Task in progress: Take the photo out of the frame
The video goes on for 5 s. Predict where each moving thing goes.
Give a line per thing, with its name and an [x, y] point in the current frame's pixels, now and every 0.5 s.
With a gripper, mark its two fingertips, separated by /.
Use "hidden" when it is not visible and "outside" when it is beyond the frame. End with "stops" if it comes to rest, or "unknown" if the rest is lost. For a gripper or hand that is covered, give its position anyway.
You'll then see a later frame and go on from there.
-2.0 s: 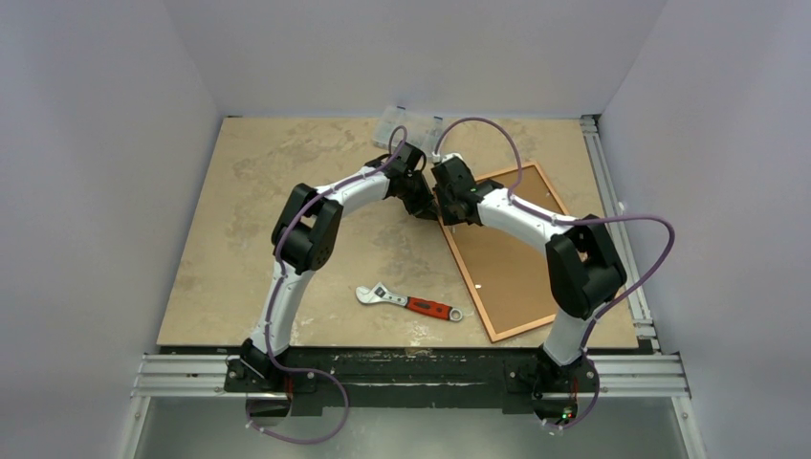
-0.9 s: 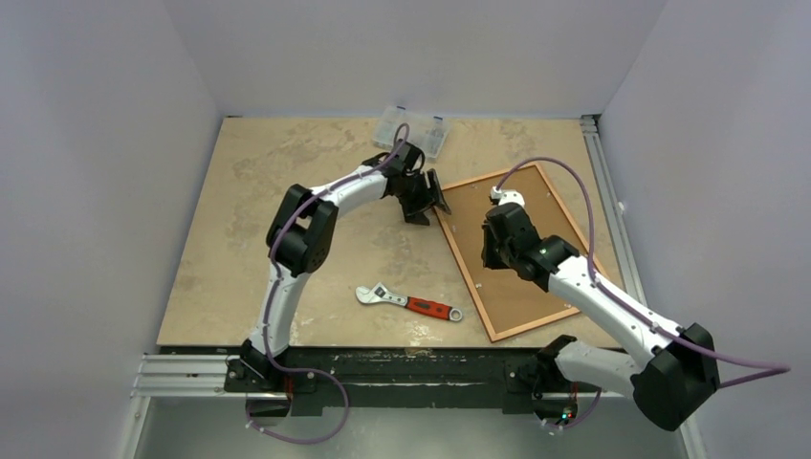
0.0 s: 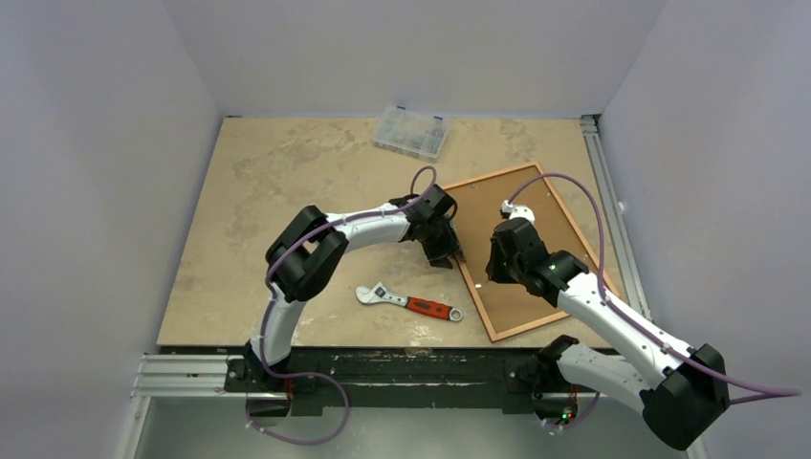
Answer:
robot's left gripper: [453, 265]/[463, 260] [457, 259]/[461, 257] [451, 244]/[455, 242] stops
robot's right gripper: [490, 269]/[493, 269] [488, 271]/[491, 271] [475, 261]/[478, 261] [466, 249]/[469, 249] [465, 250]/[468, 250] [465, 253]/[468, 253] [463, 257]/[466, 257] [466, 261]/[470, 261] [464, 256]/[467, 256] stops

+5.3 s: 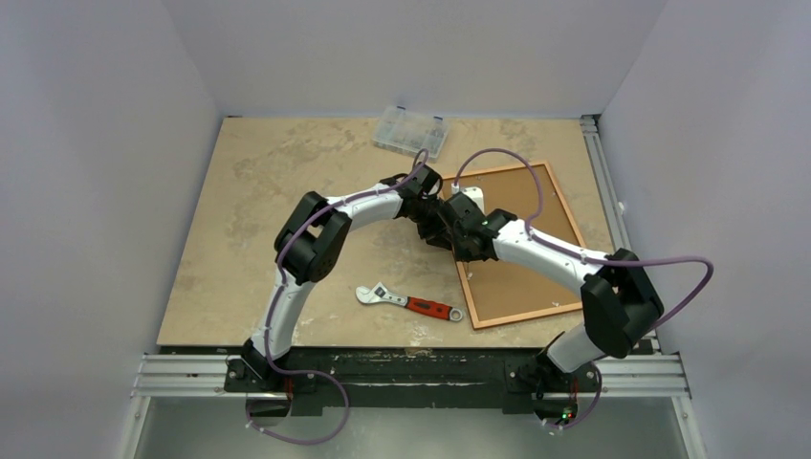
wooden picture frame: [513, 242] [513, 242] [513, 242] [513, 242] [513, 242] [513, 242] [513, 242] [516, 241] [518, 230] [518, 214] [517, 213]
robot's left gripper: [452, 246]/[456, 245] [452, 246]/[456, 245] [452, 246]/[456, 245] [453, 246]/[456, 245] [448, 243]/[465, 235] [462, 274]/[476, 272] [466, 295]/[476, 294] [467, 294]/[473, 294] [463, 266]/[467, 267] [442, 229]/[450, 231] [428, 221]/[452, 214]
robot's right gripper: [465, 254]/[469, 254] [468, 259]/[471, 259] [469, 260]/[472, 259] [473, 263]/[476, 263] [498, 255]/[502, 255] [515, 256]/[519, 257] stops

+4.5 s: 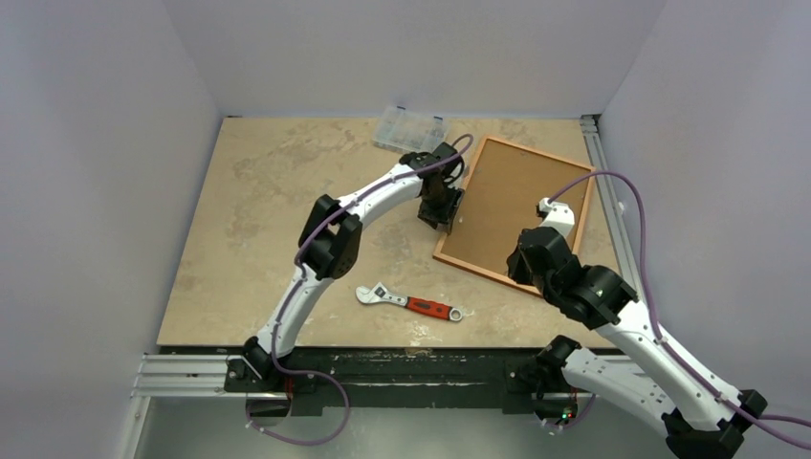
wooden picture frame: [518, 213] [517, 213] [517, 213] [517, 213] [518, 214] [521, 214] [517, 217] [518, 238] stops
robot's left gripper: [438, 227]/[449, 230] [430, 225]/[454, 216] [451, 264]/[466, 245] [455, 265]/[467, 248] [452, 261]/[455, 257] [436, 237]/[440, 234] [427, 214]/[432, 213] [430, 210]/[434, 210] [425, 225]/[439, 221] [435, 237]/[445, 235] [436, 237]/[436, 237]
robot's right gripper: [512, 259]/[515, 260] [512, 259]/[515, 260] [513, 259]/[517, 259] [514, 259]/[517, 260] [514, 259]/[518, 259] [512, 260]/[515, 260] [502, 260]/[505, 260] [482, 254]/[486, 254] [460, 246]/[463, 246] [448, 236]/[451, 236] [446, 236]/[449, 236]

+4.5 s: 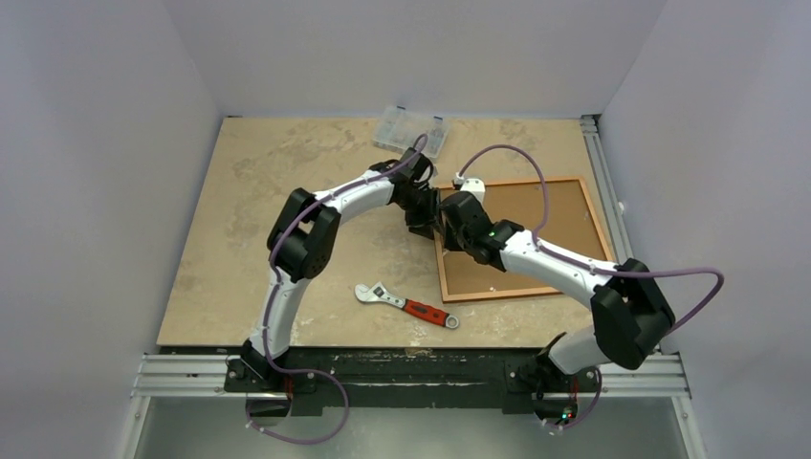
robot's left gripper: [435, 237]/[444, 235] [436, 237]/[436, 237] [435, 237]/[439, 236] [437, 239]/[439, 238] [436, 238]/[439, 238] [436, 238]/[439, 238] [437, 239]/[439, 238] [430, 236]/[443, 234] [441, 273]/[454, 274] [439, 278]/[451, 279] [446, 274]/[450, 275]
robot's right gripper: [448, 235]/[451, 236] [446, 235]/[449, 235] [446, 234]/[449, 234] [444, 235]/[447, 235] [443, 241]/[446, 241] [445, 245]/[448, 245] [447, 248]/[450, 248] [489, 250]/[492, 250] [505, 264]/[508, 264] stops

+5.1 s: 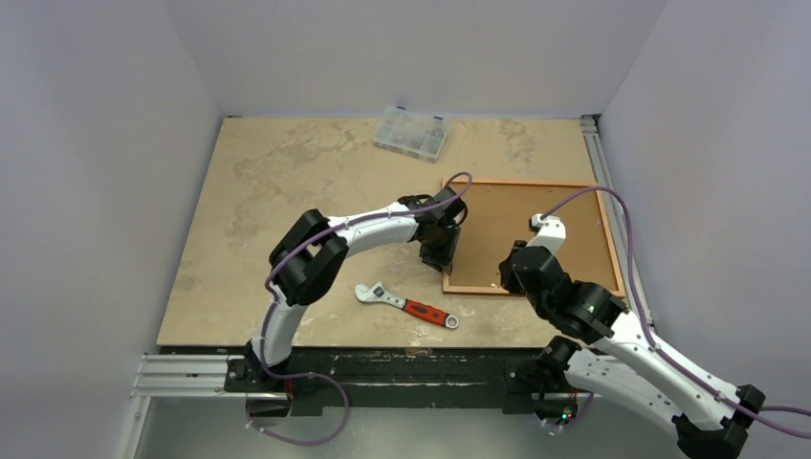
robot's left gripper: [443, 269]/[448, 270] [436, 233]/[439, 234] [421, 228]/[443, 229] [434, 259]/[450, 244] [434, 256]/[448, 244] [437, 250]/[442, 246] [431, 232]/[437, 228] [424, 208]/[438, 204] [436, 233]/[452, 227] [427, 227]/[443, 218] [434, 220]/[437, 218]
robot's right gripper: [503, 265]/[507, 265] [503, 266]/[506, 266] [503, 267]/[507, 268] [505, 266]/[508, 267] [505, 266]/[508, 266] [505, 266]/[508, 267] [505, 266]/[508, 267] [504, 267]/[507, 268] [503, 268]/[506, 268] [498, 269]/[502, 269] [484, 255]/[487, 255]

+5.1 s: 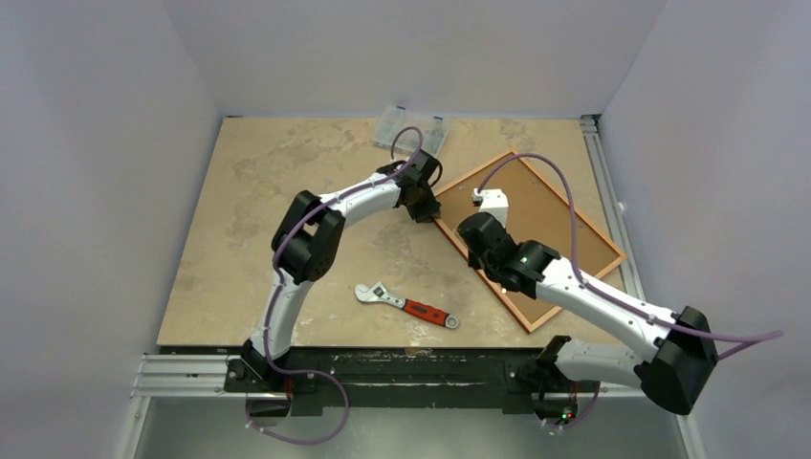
robot's right gripper: [475, 248]/[478, 247] [463, 225]/[466, 225] [449, 215]/[452, 214] [456, 224]/[459, 223] [462, 224]/[466, 224] [451, 219]/[455, 219] [452, 220]/[455, 219] [453, 223]/[456, 223] [455, 226]/[458, 225] [465, 232]/[468, 232] [496, 245]/[500, 245]

